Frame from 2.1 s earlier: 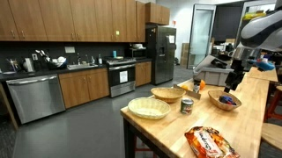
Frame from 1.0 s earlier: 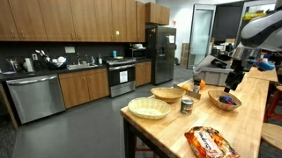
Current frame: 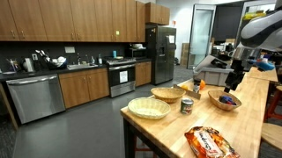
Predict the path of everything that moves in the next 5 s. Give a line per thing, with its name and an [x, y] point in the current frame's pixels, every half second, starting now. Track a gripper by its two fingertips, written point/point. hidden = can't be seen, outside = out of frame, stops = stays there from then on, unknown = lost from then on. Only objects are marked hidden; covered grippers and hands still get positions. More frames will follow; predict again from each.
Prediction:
gripper: [232, 91]/[226, 93] [232, 91]/[226, 93] [232, 91]/[226, 93] [232, 91]/[226, 93] [232, 91]/[226, 93] [232, 91]/[226, 93] [230, 89]/[224, 91] [228, 87]/[222, 89] [216, 85]/[209, 84] [205, 82]/[198, 82] [216, 87]/[208, 88]

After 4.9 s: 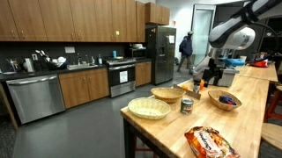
gripper: [214, 86]/[206, 88] [215, 90]/[206, 92] [205, 92]/[196, 93] [209, 90]/[200, 92] [211, 89]/[201, 91] [206, 91]/[198, 93] [211, 82]/[202, 84] [211, 81]/[202, 83] [200, 75]/[193, 77] [193, 75]/[187, 78] [193, 77]/[188, 80]

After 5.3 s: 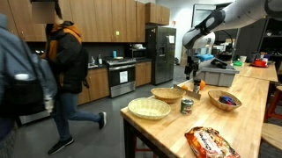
spice bottle with black cap: [197, 86] [197, 86] [199, 86] [198, 86] [199, 86] [200, 86] [201, 87] stops
gripper: [194, 77]/[188, 80] [196, 79]/[190, 81] [200, 80]/[193, 82] [198, 80]/[192, 82] [193, 77]/[187, 79] [194, 77]/[188, 80] [199, 80]/[193, 82] stops

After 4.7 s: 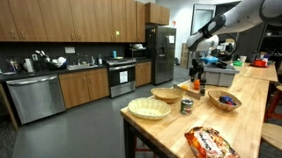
gripper: [199, 80]/[193, 82] [199, 80]/[193, 82] [199, 80]/[193, 82] [201, 78]/[194, 81] [208, 75]/[200, 77] [208, 77]/[200, 79] [208, 80]/[200, 82] [211, 81]/[202, 82] [215, 81]/[205, 82] [216, 81]/[206, 82] [214, 80]/[204, 81]

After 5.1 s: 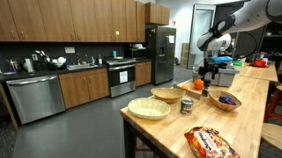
spice bottle with black cap: [206, 88] [206, 88] [204, 88] [204, 88] [205, 83] [203, 77] [198, 73] [189, 72] [178, 71] [173, 77] [174, 84]
gripper: [213, 80]/[203, 81] [210, 82]/[201, 83] [209, 86]/[201, 87] [208, 86]/[203, 87] [208, 82]/[203, 83] [207, 76]/[202, 77] [206, 69]/[201, 71] [185, 71]/[182, 73] [177, 66]/[175, 69] [174, 73]/[172, 76] [175, 81]/[173, 84]

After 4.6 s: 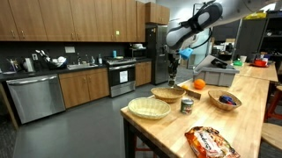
spice bottle with black cap: [172, 79] [174, 85] [175, 88] stops
gripper: [174, 75]/[172, 78] [176, 82]/[174, 85] [177, 85]/[175, 89] [177, 86]/[174, 89] [176, 86]/[173, 90] [175, 86]/[172, 90] [177, 84]/[172, 89] [178, 82]/[172, 87] [178, 80]/[173, 85] stops

